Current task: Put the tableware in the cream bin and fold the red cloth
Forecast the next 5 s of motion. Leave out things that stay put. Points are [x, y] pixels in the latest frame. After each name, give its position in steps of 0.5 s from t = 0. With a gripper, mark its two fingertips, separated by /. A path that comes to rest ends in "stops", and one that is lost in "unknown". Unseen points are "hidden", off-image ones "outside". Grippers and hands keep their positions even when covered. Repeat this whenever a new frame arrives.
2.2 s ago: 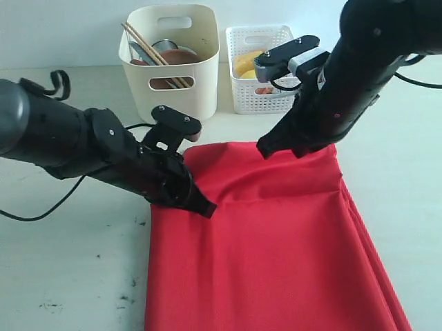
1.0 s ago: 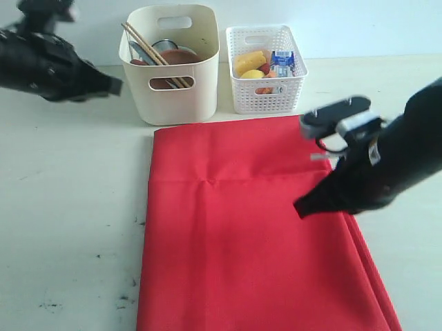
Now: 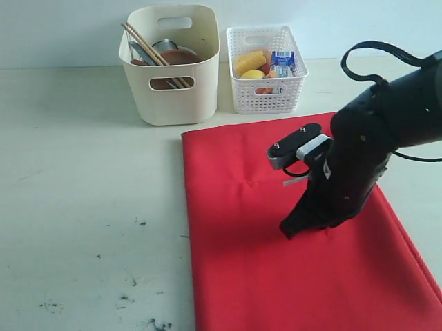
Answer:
red cloth: [301, 232] [396, 210] [395, 211] [386, 186] [384, 172] [381, 159] [374, 124] [372, 113] stops
robot's right gripper: [326, 232]/[327, 232] outside [416, 204]/[417, 204] [383, 147]/[383, 146] [441, 110]/[441, 110] outside [420, 140]/[420, 140] [404, 117]/[404, 117] outside outside outside

